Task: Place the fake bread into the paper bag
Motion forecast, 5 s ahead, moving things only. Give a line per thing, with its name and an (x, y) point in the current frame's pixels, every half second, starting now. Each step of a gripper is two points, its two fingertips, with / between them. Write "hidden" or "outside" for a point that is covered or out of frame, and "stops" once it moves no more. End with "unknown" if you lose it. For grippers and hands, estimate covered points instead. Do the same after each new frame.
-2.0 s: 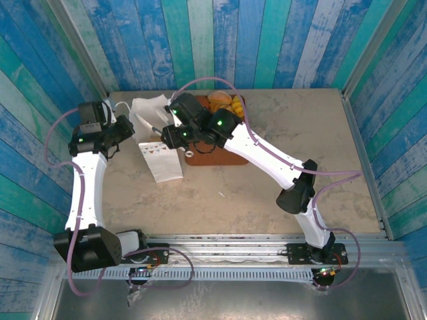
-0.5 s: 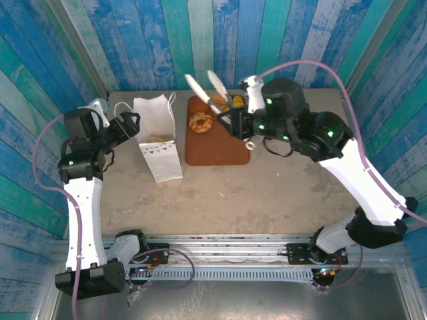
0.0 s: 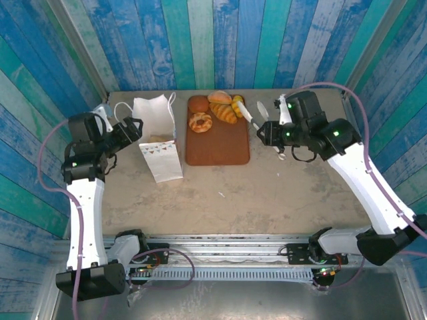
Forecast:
large orange croissant: (223, 113) (223, 113) (223, 113) (223, 113) (223, 113) (225, 115) (230, 126) (231, 132) (231, 131) (230, 130) (232, 123)
white-tipped tongs: (264, 128) (256, 132) (247, 135) (245, 132) (243, 129) (245, 131) (250, 142) (250, 142) (246, 138) stops
robot's right gripper: (258, 133)/(271, 133) (251, 140)/(263, 136) (246, 141)/(257, 135) (244, 140)/(255, 135) (240, 136)/(250, 132) (242, 134)/(248, 131) (252, 152)/(260, 148) (249, 151)/(262, 145) (241, 145)/(254, 139) (243, 146)/(252, 141) (247, 142)/(258, 138)

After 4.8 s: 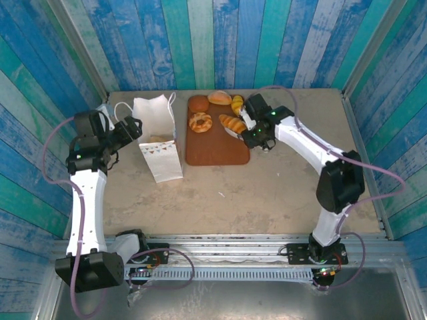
large orange croissant: (233, 124) (232, 122) (230, 117) (194, 116) (159, 115) (148, 115) (153, 117) (157, 119) (161, 133) (161, 139) (162, 140)
white-tipped tongs: (247, 137) (247, 140) (248, 143) (213, 141) (179, 140) (167, 139) (171, 139) (172, 140) (175, 139) (185, 131) (219, 126)
robot's left gripper: (121, 134)/(140, 122) (118, 134)/(137, 121) (126, 136)/(142, 123) (131, 132)/(142, 122) (134, 131)/(140, 125) (135, 130)/(139, 127) (135, 134)/(138, 131) (135, 134)/(137, 132) (135, 134)/(138, 132) (136, 134)/(140, 131) (132, 134)/(141, 127)
robot's right gripper: (246, 143)/(256, 138) (246, 147)/(257, 143) (246, 151)/(259, 147) (211, 149)/(223, 144) (172, 149)/(183, 144) (166, 148)/(177, 144) (169, 146)/(181, 141) (174, 146)/(186, 140) (173, 146)/(188, 139) (176, 138)/(191, 131) (219, 137)/(235, 129)

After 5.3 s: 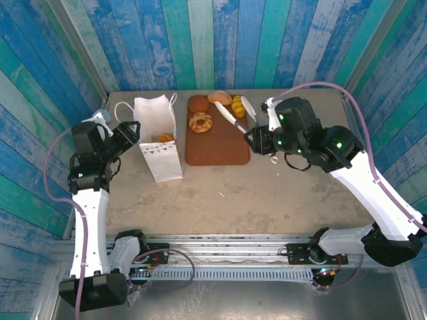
ring-shaped bread: (200, 122) (200, 122) (200, 122) (200, 122) (199, 123) (200, 123) (207, 123) (210, 123) (198, 121) (186, 120) (157, 115)
white-tipped tongs: (250, 128) (241, 125) (231, 124) (223, 125) (219, 127) (217, 129) (226, 128) (232, 128) (226, 131) (219, 134) (193, 130)
robot's left gripper: (128, 132)/(139, 123) (114, 136)/(134, 125) (110, 136)/(132, 125) (107, 136)/(130, 126) (105, 136)/(129, 126) (105, 137)/(128, 126) (101, 137)/(125, 126) (103, 139)/(126, 127) (117, 142)/(138, 129) (122, 132)/(134, 124) (127, 131)/(135, 125)
robot's right gripper: (245, 136)/(260, 133) (242, 137)/(255, 138) (227, 132)/(239, 132) (219, 131)/(229, 132) (213, 134)/(222, 134) (214, 134)/(221, 134) (220, 133)/(226, 133) (234, 130)/(240, 130) (242, 135)/(249, 134) (229, 146)/(236, 143) (187, 137)/(194, 133)

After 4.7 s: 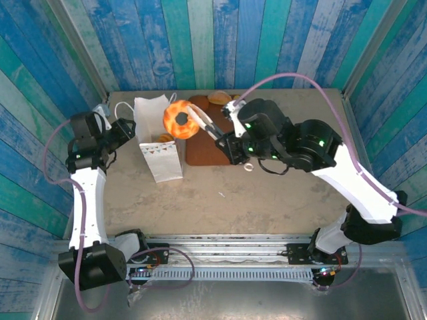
ring-shaped bread: (181, 119) (141, 113) (143, 115) (148, 120) (152, 124) (156, 135) (161, 141) stops
white-tipped tongs: (217, 135) (177, 127) (173, 127) (176, 131) (178, 135) (179, 136) (180, 134) (191, 120) (231, 116) (263, 122) (263, 124)
robot's left gripper: (124, 130)/(134, 123) (127, 133)/(135, 128) (127, 135)/(133, 131) (127, 135)/(133, 131) (127, 135)/(133, 131) (127, 136)/(133, 132) (128, 137)/(133, 133) (127, 136)/(138, 127) (125, 134)/(140, 123) (126, 137)/(141, 126) (126, 137)/(142, 126)
robot's right gripper: (216, 143)/(223, 140) (175, 135)/(182, 131) (172, 134)/(178, 130) (181, 135)/(187, 132) (178, 142)/(185, 138) (178, 144)/(187, 139) (178, 142)/(188, 137) (187, 130)/(198, 124) (221, 125)/(232, 120) (262, 129)/(274, 127) (259, 130)/(270, 128)

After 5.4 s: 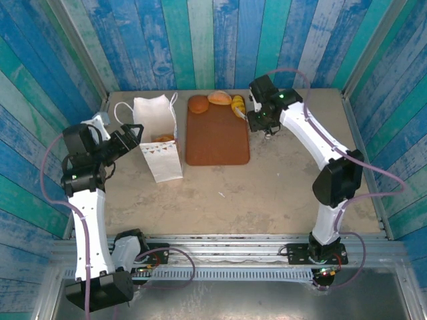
small yellow croissant: (238, 106) (238, 106) (238, 106) (237, 106) (237, 106) (241, 100) (245, 96) (247, 94) (234, 90) (200, 90) (165, 100)
white-tipped tongs: (256, 121) (249, 116) (243, 115) (243, 117) (244, 118) (251, 114) (258, 117) (263, 125) (255, 127) (227, 129) (193, 134)
robot's left gripper: (126, 138)/(142, 127) (124, 137)/(140, 125) (124, 137)/(141, 126) (124, 135)/(140, 124) (124, 135)/(140, 124) (124, 135)/(140, 124) (122, 135)/(139, 123) (120, 137)/(136, 123) (120, 132)/(135, 119) (127, 133)/(137, 123) (132, 133)/(137, 128)
robot's right gripper: (252, 126)/(264, 123) (246, 120)/(259, 117) (241, 120)/(253, 116) (242, 124)/(252, 121) (244, 124)/(251, 122) (249, 120)/(255, 118) (254, 122)/(261, 120) (261, 129)/(268, 127) (259, 134)/(266, 131) (229, 136)/(236, 132) (191, 141)/(198, 136)

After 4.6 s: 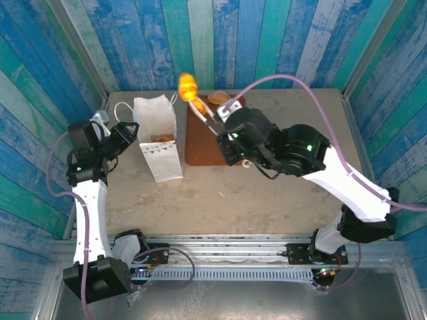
small yellow croissant: (191, 93) (158, 101) (148, 117) (156, 123) (165, 130) (168, 133) stops
white-tipped tongs: (218, 131) (186, 135) (174, 145) (175, 144) (176, 142) (180, 138) (188, 129) (234, 115) (248, 112) (243, 115) (239, 117)
robot's left gripper: (129, 133)/(138, 125) (133, 132)/(137, 128) (133, 132)/(136, 129) (134, 132)/(136, 130) (134, 132)/(136, 130) (134, 133)/(136, 130) (132, 134)/(137, 128) (129, 136)/(139, 127) (126, 139)/(142, 127) (121, 137)/(139, 126) (117, 136)/(136, 125)
robot's right gripper: (218, 138)/(225, 134) (187, 142)/(194, 137) (175, 151)/(182, 145) (177, 149)/(185, 143) (176, 150)/(187, 142) (176, 150)/(187, 142) (186, 139)/(198, 131) (231, 123)/(243, 119) (245, 119)/(256, 114) (246, 122)/(255, 113) (242, 122)/(250, 111)

